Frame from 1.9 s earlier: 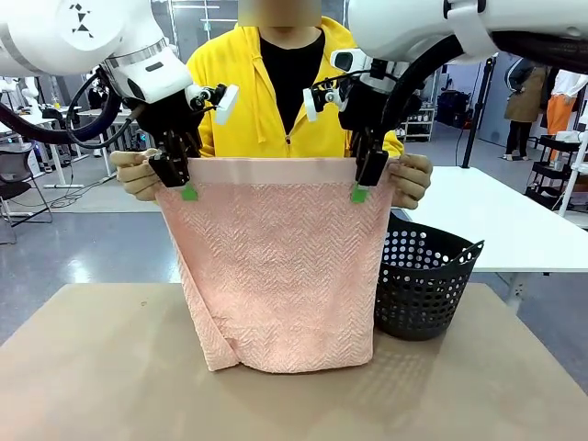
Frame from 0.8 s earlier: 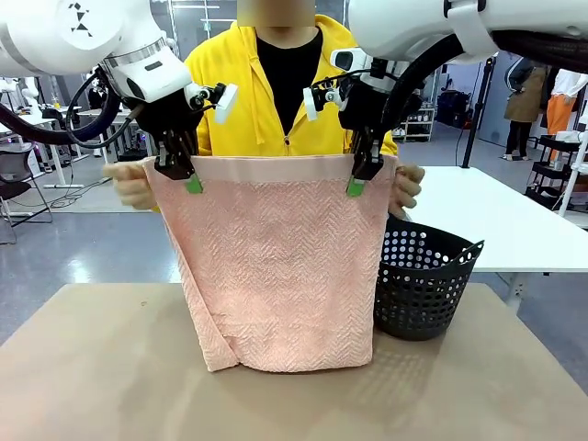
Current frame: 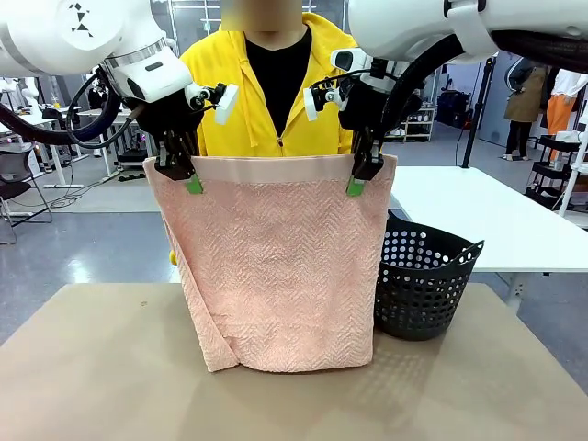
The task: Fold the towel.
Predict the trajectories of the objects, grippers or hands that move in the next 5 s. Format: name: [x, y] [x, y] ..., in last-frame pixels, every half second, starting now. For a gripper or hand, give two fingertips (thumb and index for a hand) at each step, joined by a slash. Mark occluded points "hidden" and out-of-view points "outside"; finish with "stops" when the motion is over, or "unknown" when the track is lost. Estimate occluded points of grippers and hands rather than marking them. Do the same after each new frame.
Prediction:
pink towel: [277, 258] [277, 244] [273, 222] [277, 204] [281, 186] [280, 181] [278, 182] [279, 208] [276, 217] [274, 211] [271, 187]
hand on the left: [196, 287]/[194, 309] [201, 279]/[208, 299] [173, 218]/[182, 231] [200, 197]/[210, 208] [227, 176]/[238, 185] [199, 160]/[208, 168] [188, 152]/[197, 162] [198, 222]/[206, 248] [207, 236]/[215, 255] [202, 202]/[209, 214] [196, 133]/[204, 136]
hand on the right: [359, 280]/[359, 302] [345, 266]/[340, 283] [351, 168]/[341, 176] [334, 130]/[324, 134] [318, 93]/[308, 92] [338, 91]/[327, 91] [351, 111]/[344, 115] [350, 155]/[354, 168] [353, 184]/[350, 196] [342, 164]/[349, 172] [347, 123]/[358, 126]

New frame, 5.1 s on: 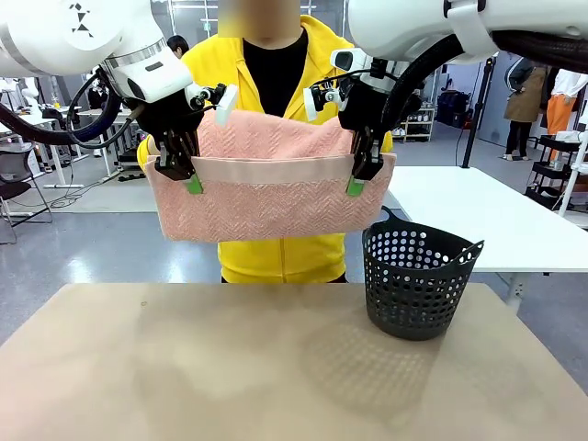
pink towel: [270, 180] [271, 213] [271, 216] [271, 214] [274, 212] [277, 210] [278, 208] [273, 208] [259, 254] [246, 304] [250, 326]
hand on the left: [196, 117]/[204, 118] [171, 152]/[160, 163] [154, 159]/[147, 174] [157, 156]/[154, 164] [158, 157]/[154, 167] [160, 158]/[154, 170] [162, 160]/[153, 172] [168, 163]/[148, 171] [161, 227]/[145, 237] [159, 295]/[145, 305] [189, 319]/[160, 321]
hand on the right: [350, 114]/[361, 116] [377, 152]/[388, 150] [381, 154]/[394, 164] [380, 153]/[382, 161] [385, 151]/[385, 159] [389, 149]/[389, 157] [391, 149]/[391, 156] [384, 153]/[388, 159] [357, 216]/[367, 227] [330, 282]/[344, 296] [320, 299]/[334, 304]
robot's left gripper: [198, 191]/[199, 189] [198, 191]/[199, 189] [198, 191]/[199, 189] [198, 191]/[199, 189] [196, 196]/[202, 183] [186, 183]/[199, 158] [175, 159]/[185, 125] [94, 108]/[79, 74] [56, 119]/[18, 91] stops
robot's right gripper: [352, 192]/[352, 194] [352, 192]/[352, 194] [352, 192]/[352, 194] [352, 192]/[352, 193] [351, 187]/[353, 198] [352, 168]/[357, 192] [362, 138]/[365, 165] [467, 83]/[440, 102] [498, 94]/[456, 111] stops

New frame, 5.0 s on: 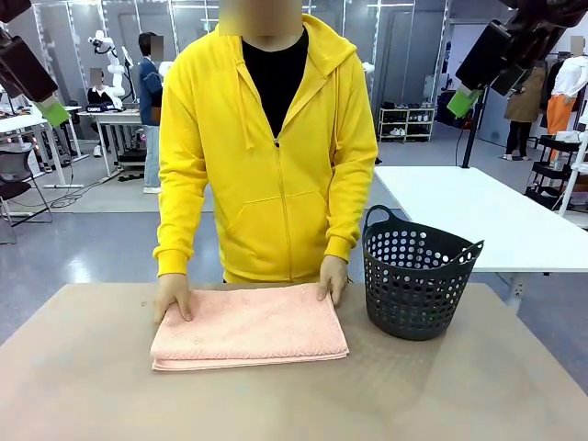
pink towel: [250, 326] [268, 324] [298, 323] [292, 323] [280, 346] [279, 362] stops
black perforated basket: [418, 278] [418, 278] [418, 278] [418, 278] [418, 278] [418, 278] [418, 278] [417, 269] [413, 220] [446, 185] [456, 178]
hand on the left: [189, 319]/[160, 321] [240, 309]/[219, 309] [319, 310]/[309, 307] [282, 265]/[284, 274] [210, 275]/[204, 283] [203, 286]/[196, 298] [217, 289]/[210, 303] [243, 288]/[237, 301] [302, 279]/[295, 284] [355, 266]/[343, 271] [382, 257]/[368, 261]
hand on the right: [320, 299]/[334, 304] [321, 297]/[332, 301] [325, 297]/[332, 301] [298, 291]/[323, 304] [307, 307]/[326, 318] [318, 290]/[325, 305] [361, 249]/[357, 261] [403, 205]/[393, 215] [413, 178]/[409, 187] [422, 160]/[416, 172] [427, 154]/[427, 170]
robot's left gripper: [59, 121]/[21, 93] [59, 121]/[21, 93] [59, 121]/[21, 93] [59, 121]/[21, 93] [59, 121]/[21, 93] [59, 121]/[21, 93] [59, 121]/[21, 93] [60, 122]/[22, 95] [105, 201]/[71, 185] [155, 275]/[122, 271] [195, 309]/[162, 314]

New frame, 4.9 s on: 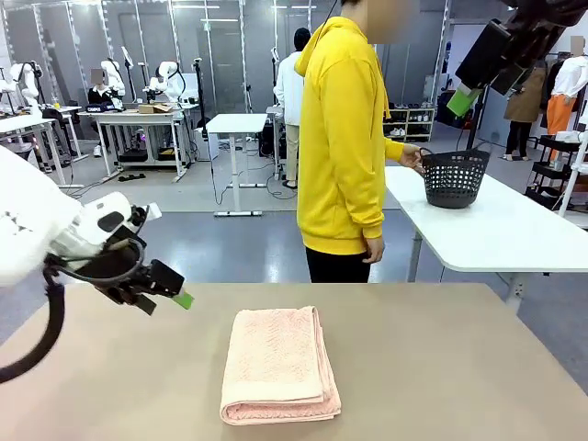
black perforated basket: [454, 177] [466, 179] stops
hand on the left: [380, 257]/[367, 262] [387, 255]/[372, 259] [393, 256]/[379, 261] [390, 259]/[376, 264] [385, 264]/[371, 269] [380, 269]/[366, 275] [377, 253]/[363, 259] [372, 230]/[360, 236] [361, 239]/[348, 243] [384, 234]/[371, 240] [383, 242]/[369, 247]
hand on the right: [425, 153]/[425, 171] [435, 154]/[435, 167] [410, 181]/[412, 194] outside outside outside outside outside outside outside outside
robot's left gripper: [189, 305]/[156, 309] [216, 327]/[184, 334] [222, 328]/[192, 337] [223, 328]/[193, 338] [233, 338]/[204, 351] [246, 341]/[219, 358] [255, 346]/[234, 362] [256, 349]/[244, 360] [253, 353]/[249, 356] stops

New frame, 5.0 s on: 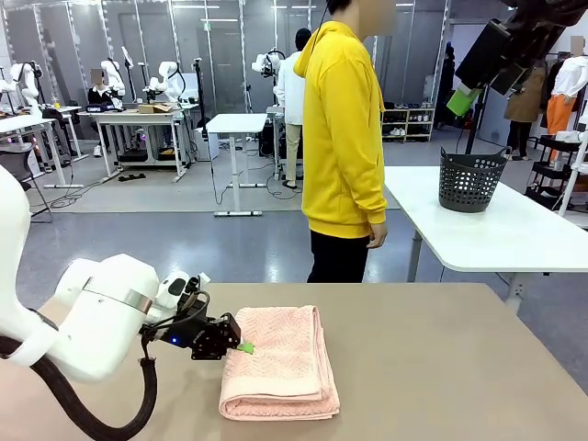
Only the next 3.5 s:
pink towel: [278, 364] [231, 365] [167, 367] [104, 370] [66, 371] stops
robot's left gripper: [251, 350]/[247, 353] [207, 346]/[203, 349] [133, 356]/[129, 359] [63, 350]/[58, 353] [44, 350]/[31, 357] [45, 340]/[15, 353] [43, 333]/[8, 348] [41, 333]/[5, 347]

